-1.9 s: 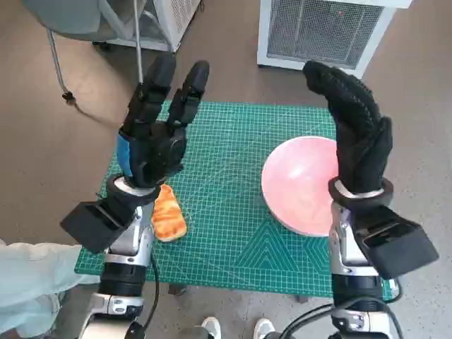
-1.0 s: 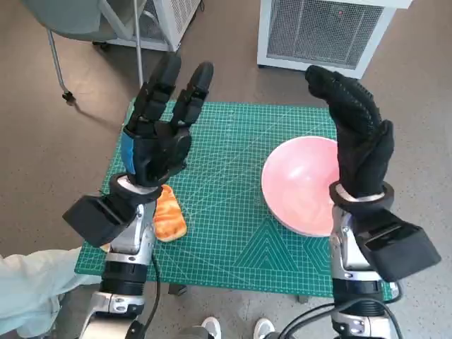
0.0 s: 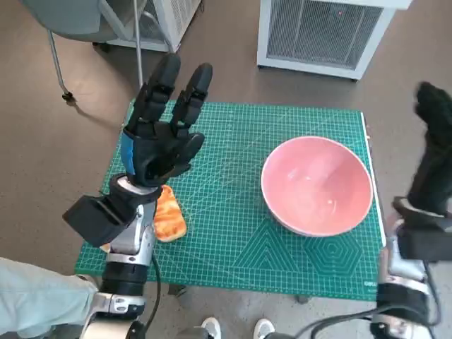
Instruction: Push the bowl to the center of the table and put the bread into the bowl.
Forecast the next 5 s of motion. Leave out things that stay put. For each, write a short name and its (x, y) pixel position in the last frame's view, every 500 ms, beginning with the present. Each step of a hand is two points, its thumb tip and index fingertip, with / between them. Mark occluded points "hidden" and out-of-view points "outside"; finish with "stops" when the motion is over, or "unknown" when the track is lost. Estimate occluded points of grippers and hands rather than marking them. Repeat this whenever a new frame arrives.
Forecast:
pink bowl: (316, 186) (316, 186) (298, 186) (278, 182) (262, 176) (256, 173) stops
left robot hand: (201, 135)/(173, 56) (199, 134)/(170, 56) (196, 135)/(167, 56) (192, 137)/(162, 58) (187, 139)/(155, 61) (174, 141)/(141, 64) (142, 153)/(130, 81) (125, 182)/(143, 119) (130, 218)/(171, 170) (149, 230)/(194, 194) (157, 231)/(202, 200)
right robot hand: (451, 141)/(424, 85) (450, 164)/(422, 133) (410, 164)/(380, 143) (381, 150)/(350, 133) (364, 131)/(332, 116) (367, 111)/(333, 97) (411, 107)/(353, 63) (411, 134)/(338, 75) (406, 134)/(333, 77) stops

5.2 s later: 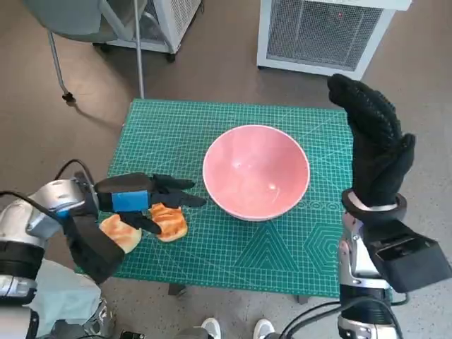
long ridged bread roll: (166, 213) (166, 211) (166, 209) (167, 207) (164, 206) (156, 208) (157, 195) (171, 148) (218, 129) (246, 141) (249, 153)
left robot hand: (160, 232)/(205, 203) (158, 229)/(200, 204) (156, 226)/(196, 206) (157, 221)/(195, 203) (155, 219)/(191, 203) (146, 222)/(181, 208) (146, 209)/(181, 196) (159, 164)/(198, 145) (205, 145)/(248, 126) (233, 155)/(278, 136) (236, 165)/(283, 143)
right robot hand: (410, 136)/(334, 78) (410, 136)/(334, 79) (409, 137)/(335, 81) (407, 138)/(333, 82) (405, 138)/(332, 83) (405, 139)/(332, 84) (406, 140)/(332, 84) (407, 140)/(333, 84) (408, 141)/(333, 84) (409, 144)/(335, 86) (413, 148)/(338, 88)

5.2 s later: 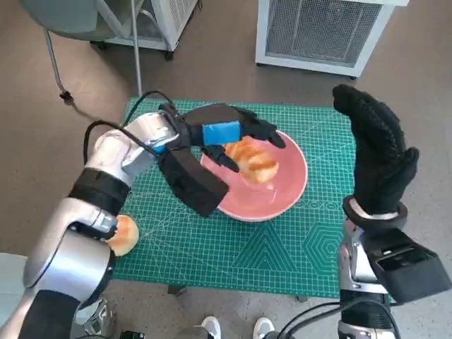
long ridged bread roll: (250, 158) (258, 184) (256, 179) (256, 182) stops
round bread bun: (119, 233) (119, 233) (119, 233) (119, 233) (119, 233) (118, 231) (118, 229) (117, 227) (115, 223) (149, 186) (193, 142)
left robot hand: (238, 169)/(285, 145) (211, 163)/(266, 119) (131, 184)/(166, 121) (85, 225)/(121, 160) (85, 244)/(121, 179) (97, 246)/(131, 189) (109, 248)/(140, 198) (118, 248)/(146, 208) (116, 244)/(142, 215) (149, 211)/(176, 184) (190, 171)/(220, 142)
right robot hand: (414, 150)/(339, 89) (413, 152)/(339, 89) (412, 154)/(338, 92) (405, 150)/(331, 92) (397, 146)/(322, 91) (401, 146)/(325, 91) (405, 146)/(328, 90) (409, 146)/(330, 90) (408, 146)/(330, 90) (406, 146)/(329, 90) (403, 145)/(327, 90)

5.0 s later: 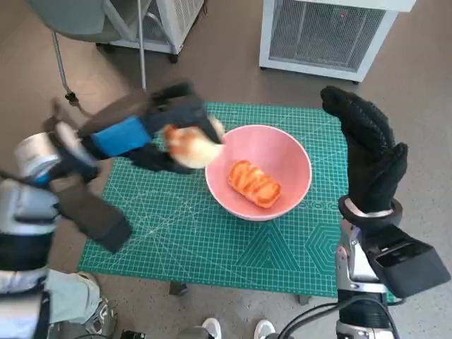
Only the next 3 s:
round bread bun: (193, 142) (245, 153) (261, 174) (263, 194) (249, 198) stops
left robot hand: (190, 171)/(220, 142) (239, 178)/(274, 158) (255, 189)/(297, 159) (262, 193)/(307, 148) (262, 170)/(294, 105) (240, 151)/(250, 71) (217, 131)/(205, 38)
right robot hand: (403, 145)/(327, 90) (407, 147)/(330, 91) (409, 150)/(332, 93) (409, 151)/(333, 93) (408, 144)/(330, 87) (414, 128)/(331, 70) (419, 111)/(332, 53)

